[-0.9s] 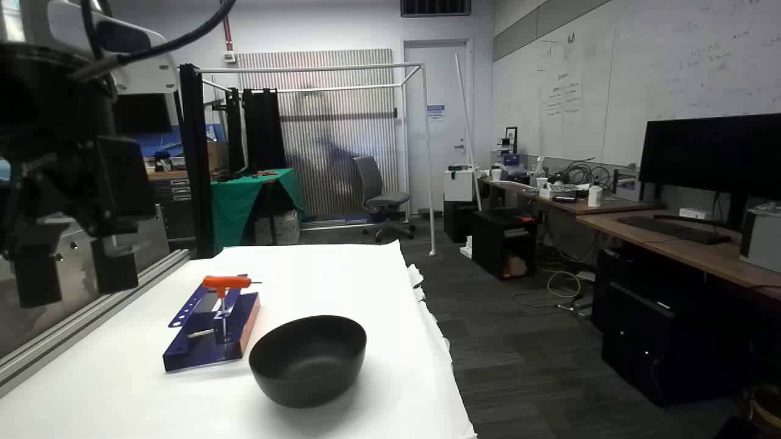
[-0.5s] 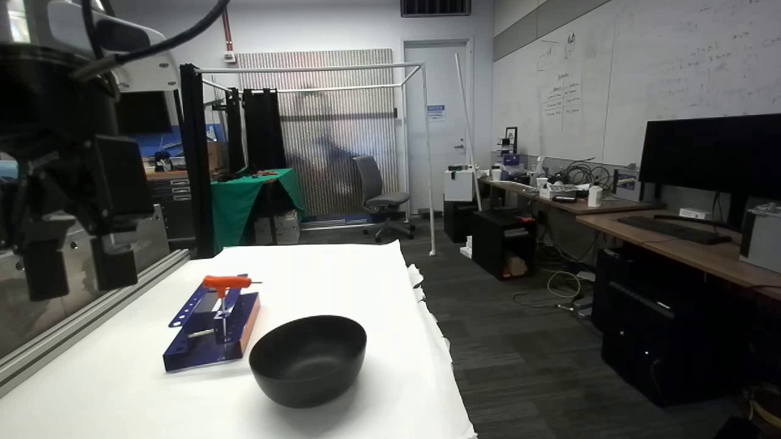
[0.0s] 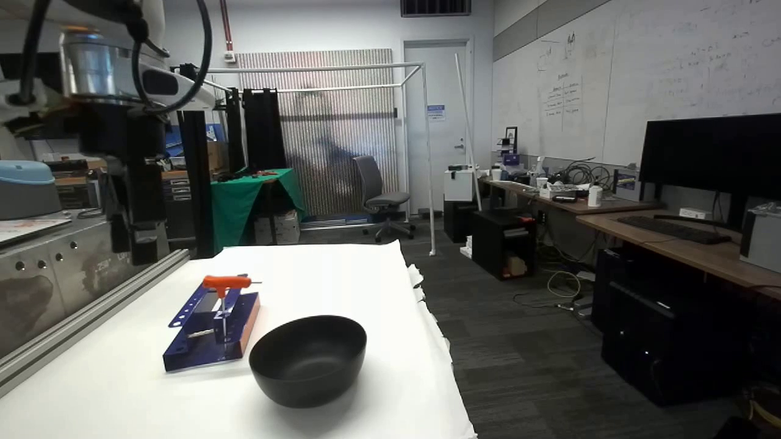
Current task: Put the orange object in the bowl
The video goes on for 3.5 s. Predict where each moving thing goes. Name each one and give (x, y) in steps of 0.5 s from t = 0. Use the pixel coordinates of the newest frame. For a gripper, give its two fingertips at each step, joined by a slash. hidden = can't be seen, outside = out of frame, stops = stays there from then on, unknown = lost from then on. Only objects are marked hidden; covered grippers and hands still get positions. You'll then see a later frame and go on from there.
orange T-handle hex key: (226, 291) (226, 291) (223, 283) (220, 274) (224, 260) (246, 233) (280, 293) (276, 333)
gripper: (147, 263)/(126, 252) (195, 266)/(197, 247) (217, 300)/(224, 284) (217, 300)/(219, 295) (213, 257)/(215, 254) (234, 226)/(238, 227) (277, 305)/(278, 306) (287, 337)/(289, 337)

